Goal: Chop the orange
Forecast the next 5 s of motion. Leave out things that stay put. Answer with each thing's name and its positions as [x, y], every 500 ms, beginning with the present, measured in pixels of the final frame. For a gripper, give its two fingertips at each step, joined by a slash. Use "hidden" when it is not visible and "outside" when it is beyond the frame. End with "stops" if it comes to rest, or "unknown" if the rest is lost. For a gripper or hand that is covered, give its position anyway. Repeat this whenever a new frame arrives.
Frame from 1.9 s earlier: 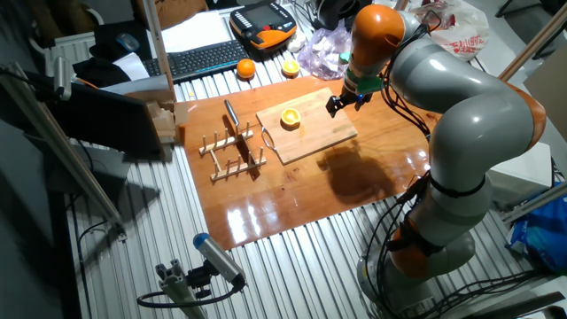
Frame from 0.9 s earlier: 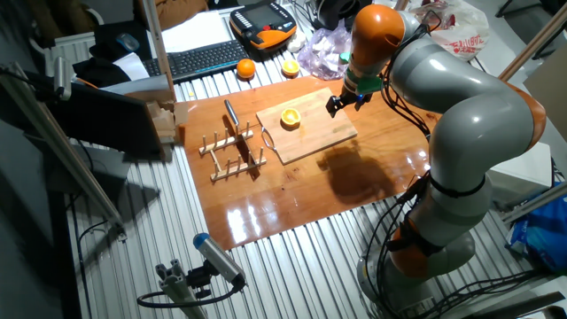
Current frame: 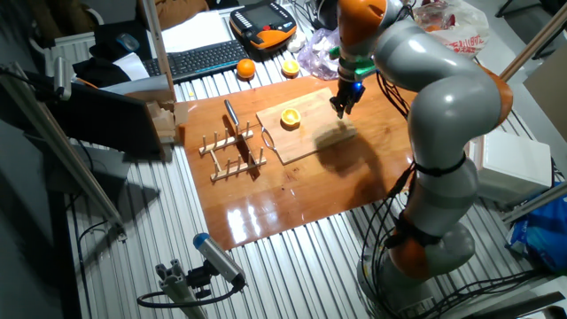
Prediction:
gripper: [337, 118]/[345, 114] [341, 116]/[341, 116] [341, 116]/[341, 116] [340, 116]/[340, 116] [335, 111]/[335, 111] [318, 101]/[318, 101] [304, 107]/[304, 107] [291, 118]/[291, 118] [277, 121]/[277, 121] [265, 125]/[265, 125] [265, 126]/[265, 126]

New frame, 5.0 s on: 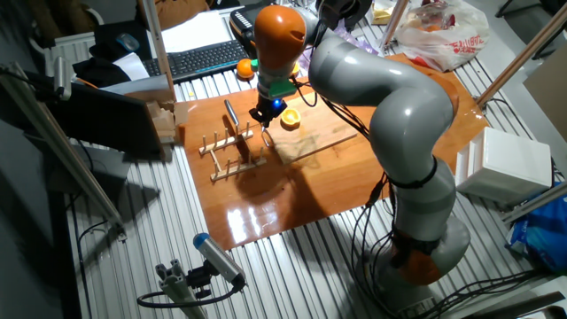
gripper: [265, 126]/[265, 126] [265, 125]/[265, 125] [265, 125]/[265, 125] [257, 127]/[257, 127] [244, 127]/[244, 127] [238, 131]/[242, 129] [233, 133]/[240, 129] [238, 136]/[245, 132] [241, 141]/[247, 138] stops

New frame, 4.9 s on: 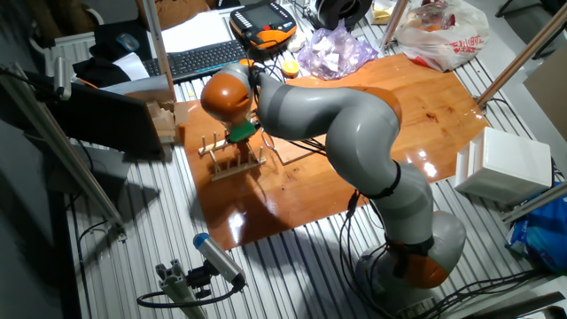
kitchen knife: [239, 136] [241, 133] [241, 128] [245, 123] [252, 118] [257, 117] [262, 116] [267, 116] stops
gripper: [245, 140]/[245, 139] [243, 136]/[243, 136] [242, 130]/[242, 129] [247, 126]/[247, 125] [253, 121]/[254, 121] [257, 119]/[258, 119] [263, 119]/[264, 119] stops

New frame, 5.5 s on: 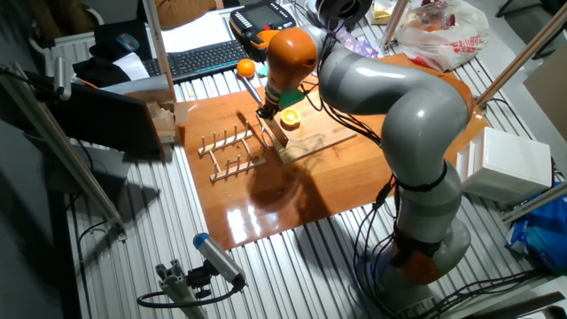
kitchen knife: [268, 115] [266, 116] [265, 117] [269, 113] [277, 105] [283, 99] [285, 99] stops
gripper: [269, 118]/[269, 118] [265, 119]/[265, 118] [265, 119]/[265, 118] [265, 119]/[265, 119] [272, 108]/[272, 108] [284, 102]/[285, 102] stops

